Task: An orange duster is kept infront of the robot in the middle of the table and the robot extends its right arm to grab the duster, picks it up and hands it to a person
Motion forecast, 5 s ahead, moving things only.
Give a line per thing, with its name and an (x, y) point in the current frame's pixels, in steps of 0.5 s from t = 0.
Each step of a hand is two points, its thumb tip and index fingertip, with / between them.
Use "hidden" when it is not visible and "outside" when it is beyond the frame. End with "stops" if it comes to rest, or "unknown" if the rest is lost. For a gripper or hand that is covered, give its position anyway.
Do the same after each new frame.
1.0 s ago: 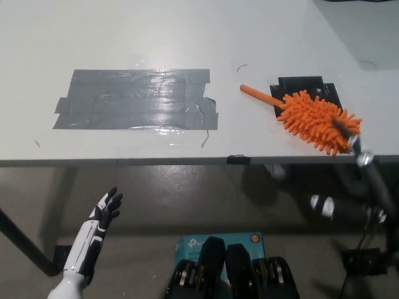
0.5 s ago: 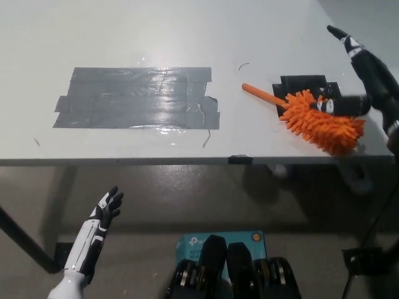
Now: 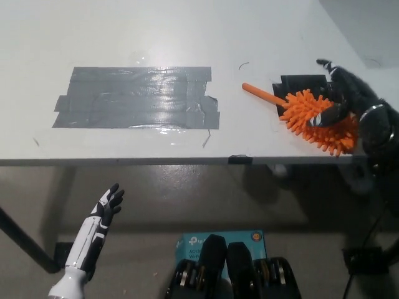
orange duster: (308, 118) (308, 118) (308, 118) (310, 103) (314, 99) (322, 103) (303, 122) (275, 124) (261, 117) (259, 112) (259, 107)
left robot hand: (120, 199)/(117, 184) (119, 206)/(117, 183) (119, 204)/(117, 181) (120, 202)/(118, 179) (118, 202)/(119, 177) stops
right robot hand: (307, 123)/(317, 61) (299, 138)/(314, 89) (300, 140)/(315, 92) (315, 116)/(320, 85) (315, 110)/(323, 82) (313, 108)/(324, 86) (294, 121)/(308, 107) (265, 121)/(284, 112) (253, 113)/(273, 108) (252, 105)/(270, 102) (253, 102)/(265, 94)
human hand: outside outside outside outside outside outside outside outside outside (237, 65)/(221, 70) (244, 65)/(229, 71)

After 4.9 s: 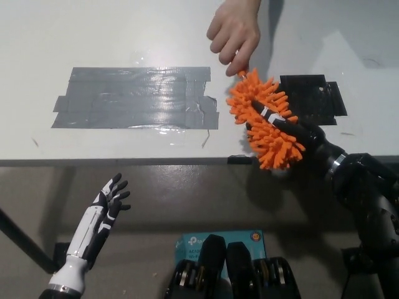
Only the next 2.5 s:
orange duster: (261, 110) (252, 97) (249, 3) hidden hidden hidden
right robot hand: (252, 103)/(268, 98) (256, 98)/(254, 78) (275, 92)/(251, 73) (298, 128)/(278, 91) (314, 180)/(322, 133) (309, 207)/(329, 154)
human hand: (244, 67)/(229, 73) (246, 55)/(230, 60) outside outside outside outside

